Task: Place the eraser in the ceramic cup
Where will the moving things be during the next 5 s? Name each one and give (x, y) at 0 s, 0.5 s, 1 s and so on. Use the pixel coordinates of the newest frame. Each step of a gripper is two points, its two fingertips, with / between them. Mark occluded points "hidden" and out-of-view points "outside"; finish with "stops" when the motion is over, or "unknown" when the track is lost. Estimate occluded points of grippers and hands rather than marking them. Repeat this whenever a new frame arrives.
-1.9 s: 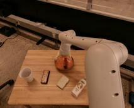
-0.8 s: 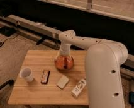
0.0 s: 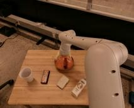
black eraser with printed label: (45, 77) (45, 77) (45, 77) (45, 77) (45, 77) (45, 77) (45, 77) (45, 77) (45, 77) (45, 77) (42, 76)
robot's right gripper: (57, 61)/(70, 62) (57, 61)/(70, 62) (51, 65)/(64, 63) (38, 73)/(53, 69) (33, 77)/(47, 71) (37, 75)/(51, 70) (37, 76)/(50, 71) (37, 77)/(50, 73) (38, 78)/(51, 74) (42, 78)/(48, 76) (45, 74)/(46, 73)

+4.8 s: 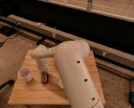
black eraser with printed label: (45, 77) (39, 74) (33, 71) (26, 70) (19, 69) (16, 69) (14, 68) (14, 67) (16, 65) (19, 64) (21, 64)
robot's right gripper: (44, 76)/(46, 75) (44, 69)/(45, 69) (37, 65)/(38, 64) (24, 69)/(25, 68) (18, 68)/(19, 67) (15, 68)/(16, 67) (12, 68)/(13, 67) (13, 66)/(14, 66) (15, 65)/(16, 64) (17, 63)/(18, 63) (20, 63)/(21, 62)

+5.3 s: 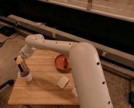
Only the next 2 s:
black eraser with printed label: (22, 64) (22, 65) (22, 65) (24, 70) (25, 73)
robot's right gripper: (21, 63)/(22, 63) (20, 64)/(22, 63) (16, 67)/(25, 62) (14, 68)/(27, 61) (14, 68)/(27, 61)

